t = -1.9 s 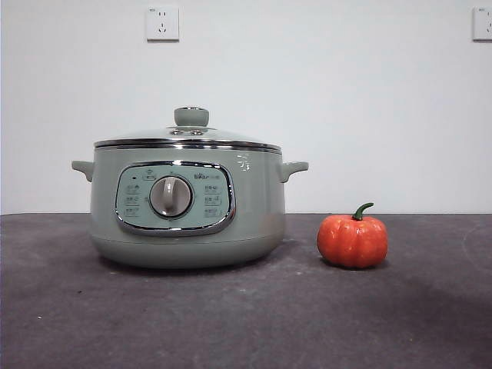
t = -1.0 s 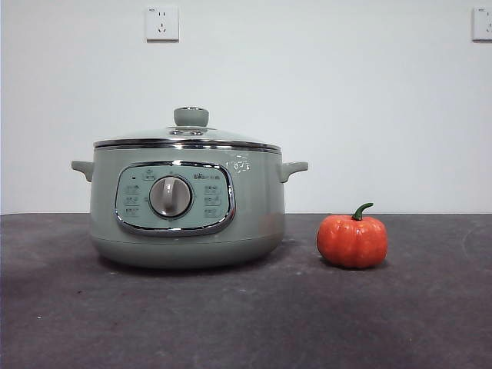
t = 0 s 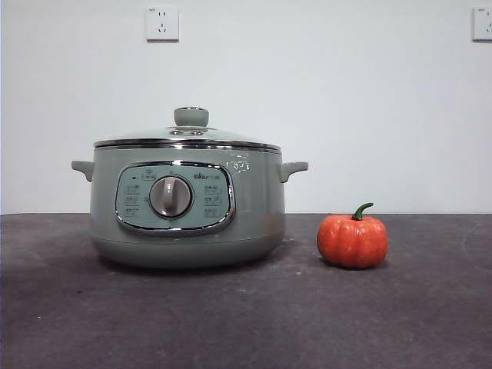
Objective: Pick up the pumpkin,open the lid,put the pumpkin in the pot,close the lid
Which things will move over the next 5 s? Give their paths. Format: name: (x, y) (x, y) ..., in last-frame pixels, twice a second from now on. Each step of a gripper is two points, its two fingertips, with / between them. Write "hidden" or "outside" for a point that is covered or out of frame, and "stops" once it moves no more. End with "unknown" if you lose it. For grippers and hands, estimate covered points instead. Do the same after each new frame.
orange toy pumpkin: (352, 240) (352, 240) (352, 240) (352, 240) (359, 221) (389, 108) (421, 35) (431, 27) (431, 27) (430, 26) (409, 22)
glass pot lid with green knob: (188, 134) (188, 134) (188, 134) (188, 134) (188, 134) (188, 134) (188, 134) (188, 134) (188, 134) (185, 124) (165, 78)
left gripper: outside outside outside outside outside (74, 49)/(119, 14) (131, 80)/(175, 53) (169, 117)/(215, 103) (175, 125)/(212, 119) (173, 110)/(204, 105) (151, 58)/(186, 52)
right gripper: outside outside (341, 129)/(401, 148) (327, 212)/(389, 218) (330, 223)/(392, 224) (359, 106)/(425, 118) (388, 27)/(460, 49) (396, 18)/(471, 41) (397, 18)/(471, 42) (395, 18)/(470, 41) (376, 12)/(446, 36)

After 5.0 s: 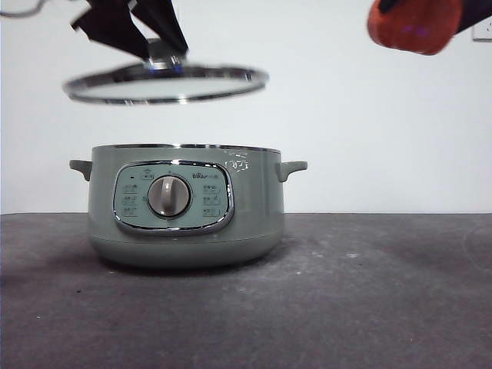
orange toy pumpkin: (414, 20) (273, 61) (191, 144) hidden hidden hidden hidden hidden hidden hidden hidden
glass pot lid with green knob: (165, 78) hidden hidden hidden hidden hidden (139, 43) (179, 100) (182, 126) (185, 129) (185, 132)
left gripper: (151, 58)/(186, 52) outside outside outside outside outside (120, 22)/(161, 15) (166, 83)/(197, 76) (171, 110)/(202, 104) (175, 116)/(207, 111) (176, 123)/(208, 118)
right gripper: (381, 11)/(452, 34) (247, 53)/(303, 77) (164, 146)/(217, 149) (161, 192)/(213, 194) (163, 174)/(225, 177) (242, 2)/(304, 7) outside outside outside outside outside

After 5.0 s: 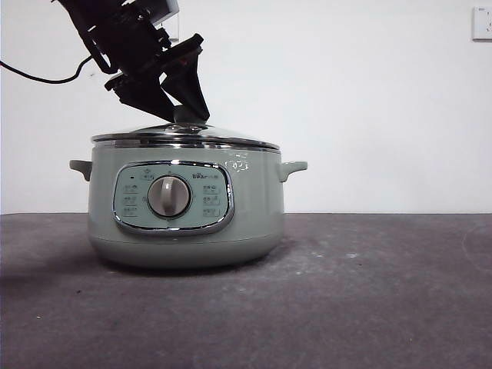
left gripper: (176, 123)/(208, 118) (176, 124)/(208, 120) (163, 114)/(207, 103) outside outside outside outside outside outside outside outside

